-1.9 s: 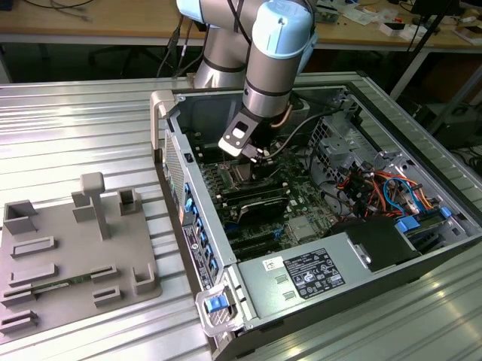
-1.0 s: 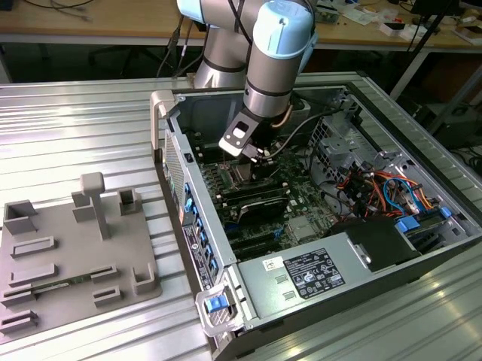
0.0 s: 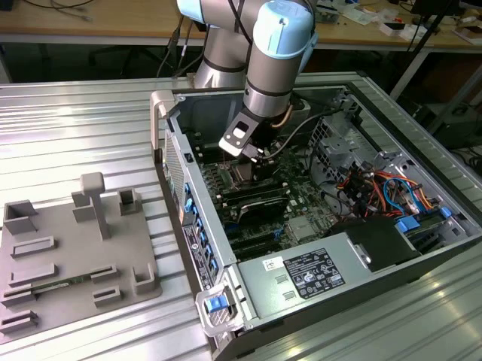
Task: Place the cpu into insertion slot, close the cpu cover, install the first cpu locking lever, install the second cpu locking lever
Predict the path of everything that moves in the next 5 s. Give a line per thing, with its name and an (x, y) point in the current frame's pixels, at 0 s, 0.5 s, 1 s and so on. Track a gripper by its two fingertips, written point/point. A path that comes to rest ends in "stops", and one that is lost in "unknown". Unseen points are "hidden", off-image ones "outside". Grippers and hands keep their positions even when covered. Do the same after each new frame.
gripper: (257, 178)/(247, 159) (258, 177)/(247, 158) (258, 175)/(248, 155) (258, 174)/(248, 155) (258, 172)/(249, 156) (259, 170)/(249, 153) (257, 168)/(251, 156) (254, 163)/(254, 162) stops

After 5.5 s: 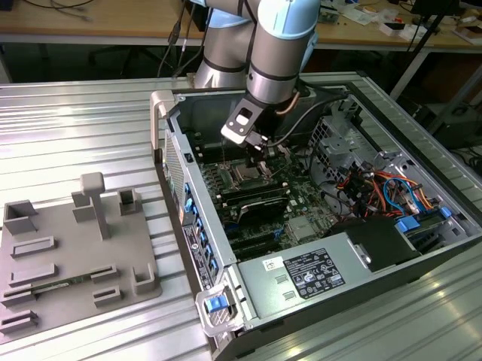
gripper: (254, 161)/(254, 161) (254, 160)/(254, 160) (254, 160)/(254, 160) (255, 160)/(254, 160) (255, 159)/(255, 159) (255, 159)/(255, 159) (263, 158)/(263, 158) stops

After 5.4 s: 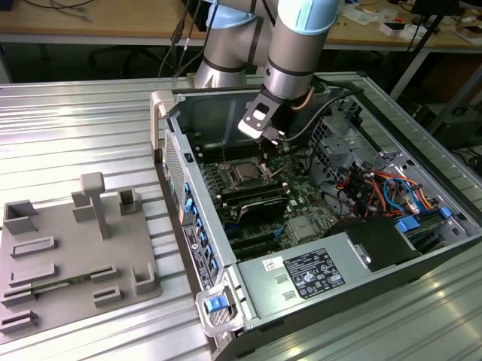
gripper: (266, 157)/(266, 157) (268, 152)/(268, 152) (270, 148)/(269, 148) (270, 148)/(270, 148) (270, 148)/(270, 148) (272, 148)/(271, 147) (276, 147)/(276, 146) (282, 143)/(282, 143) (286, 142)/(286, 142) (294, 140)/(294, 140) (300, 139)/(300, 139)

